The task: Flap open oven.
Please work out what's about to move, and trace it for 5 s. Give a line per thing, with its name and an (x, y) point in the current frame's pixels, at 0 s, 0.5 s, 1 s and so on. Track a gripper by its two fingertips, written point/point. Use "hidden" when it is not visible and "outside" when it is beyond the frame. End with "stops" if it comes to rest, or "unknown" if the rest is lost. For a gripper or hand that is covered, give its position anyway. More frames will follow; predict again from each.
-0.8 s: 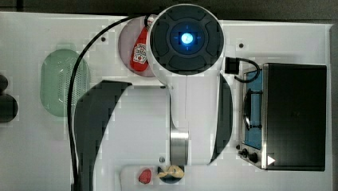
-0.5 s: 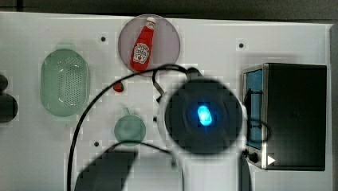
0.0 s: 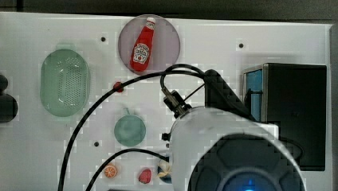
oven door with blue window and black handle: (253, 108) (253, 108) (253, 108) (253, 108) (253, 108) (253, 108) (253, 108) (253, 108) (249, 108) (237, 108) (228, 108)
gripper: (203, 138)/(179, 106) (194, 126)/(186, 114) (208, 127)/(200, 119) (233, 122)/(224, 117) (267, 118)/(256, 115) (269, 121)/(260, 119) (266, 118)/(257, 116) (261, 115)/(252, 114) (252, 112)/(243, 112) (229, 108)/(221, 109) (213, 108)/(206, 109)

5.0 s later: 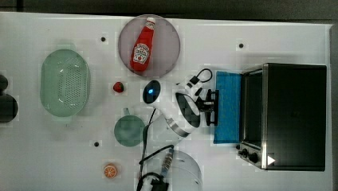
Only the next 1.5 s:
gripper: (212, 109)/(206, 110) (206, 110)/(200, 111) (206, 108)/(200, 109) (196, 98)/(189, 95)

